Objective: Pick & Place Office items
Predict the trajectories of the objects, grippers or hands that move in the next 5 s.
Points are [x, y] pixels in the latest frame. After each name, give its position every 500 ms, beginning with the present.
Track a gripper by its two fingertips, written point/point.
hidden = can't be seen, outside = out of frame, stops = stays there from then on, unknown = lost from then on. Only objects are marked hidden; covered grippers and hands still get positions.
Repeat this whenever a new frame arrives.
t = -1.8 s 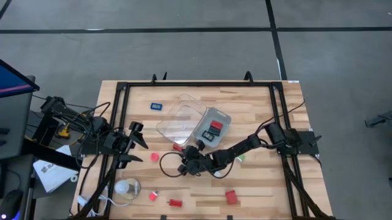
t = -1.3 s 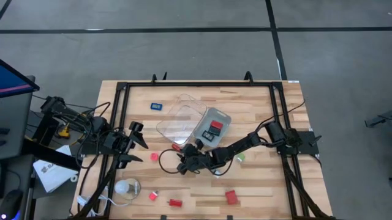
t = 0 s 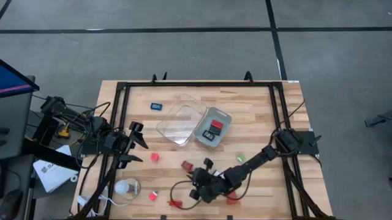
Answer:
red stamp with label window: [187, 166] [187, 165] [187, 164] [187, 164] [187, 164] [188, 165] [190, 167] [198, 163] [213, 137] [215, 126] [216, 114]
robot's right gripper: [187, 174]/[188, 172] [186, 173]/[189, 166] [188, 170]/[194, 160] [189, 171]/[195, 161] [189, 171]/[194, 162] [191, 168]/[194, 163] [194, 178]/[196, 172] [204, 165]/[207, 159] [215, 139]/[218, 135] [219, 123]/[223, 118] [218, 120]/[222, 116]

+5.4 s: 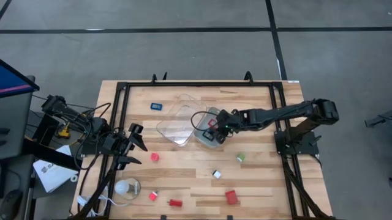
red stamp with label window: [213, 123] [212, 133] [213, 135] [213, 135] [212, 136] [211, 137] [210, 138] [209, 139] [209, 140] [207, 141] [206, 142]
grey plastic bin: [213, 127] [213, 127] [213, 127] [213, 127] [212, 128] [211, 130] [210, 132] [209, 132] [209, 132] [207, 134] [206, 135]
red and black stamp: [216, 128] [216, 128] [216, 128] [216, 128] [215, 129] [214, 130] [213, 131] [213, 131] [212, 132] [211, 133] [210, 134]
black stamp: [208, 136] [208, 136] [208, 136] [208, 136] [208, 136] [206, 138] [205, 139] [205, 139] [204, 140] [203, 141] [203, 142]
robot's right gripper: [217, 128]/[220, 124] [215, 129]/[220, 123] [224, 115]/[225, 115] [227, 106]/[227, 106] [227, 107]/[227, 107] [225, 111]/[225, 111] [224, 114]/[224, 114] [224, 112]/[224, 112] [221, 116]/[221, 116] [216, 117]/[216, 117] [223, 104]/[223, 104]

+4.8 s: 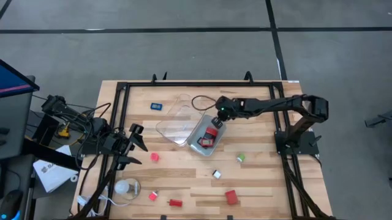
robot's left gripper: [147, 152]/[142, 164] [148, 153]/[142, 165] [151, 151]/[146, 163] [158, 114]/[162, 123] [144, 73]/[151, 80] [157, 63]/[163, 69] [143, 81]/[147, 87] [141, 89]/[144, 96] [150, 98]/[149, 108] [153, 104]/[152, 113] [156, 103]/[155, 112]
robot's right gripper: [219, 113]/[219, 113] [234, 106]/[234, 106] [226, 149]/[226, 149] [223, 155]/[223, 153] [224, 159]/[224, 150] [226, 161]/[226, 153] [229, 164]/[229, 156] [231, 170]/[231, 161] [232, 170]/[232, 161] [234, 173]/[234, 165] [235, 173]/[235, 164]

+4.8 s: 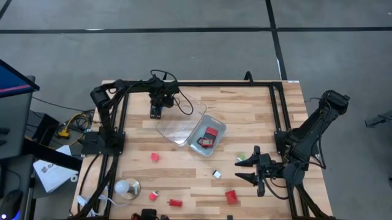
blue stamp: [156, 106] [156, 106] [156, 106] hidden [160, 119] [182, 135] [204, 130] [209, 125] stops
robot's left gripper: [156, 104]/[155, 113] [157, 104]/[156, 113] [157, 107]/[156, 112] [154, 102]/[154, 106] [156, 105]/[156, 110] [181, 140]/[179, 146] [212, 128]/[213, 133] [208, 124]/[211, 129] [207, 130]/[209, 134] [207, 130]/[210, 135] [207, 128]/[210, 137]

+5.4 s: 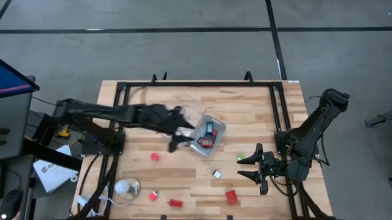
small pink stamp: [154, 157] [154, 157] [154, 157] [154, 157] [156, 157] [159, 156] [159, 159] [159, 158] hidden [172, 163] [179, 131]
robot's left gripper: [195, 130]/[194, 140] [169, 147]/[168, 156] [163, 152]/[166, 160] [145, 143]/[150, 149] [144, 151]/[151, 157] [150, 155]/[157, 162] [153, 159]/[158, 169] [156, 157]/[164, 167] [156, 159]/[162, 166] [162, 164]/[165, 168] [181, 129]/[183, 133]

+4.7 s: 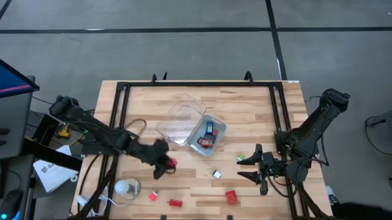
small pink stamp: [172, 163] [181, 120] hidden hidden hidden hidden [181, 120] stops
robot's left gripper: [174, 162]/[175, 167] [184, 113]/[187, 117] [188, 109]/[191, 113] [184, 112]/[187, 116] [181, 115]/[185, 119] [176, 118]/[180, 122] [180, 117]/[185, 124] [171, 142]/[169, 150] [167, 177]/[165, 187] [174, 195]/[170, 209] [176, 197]/[172, 210]

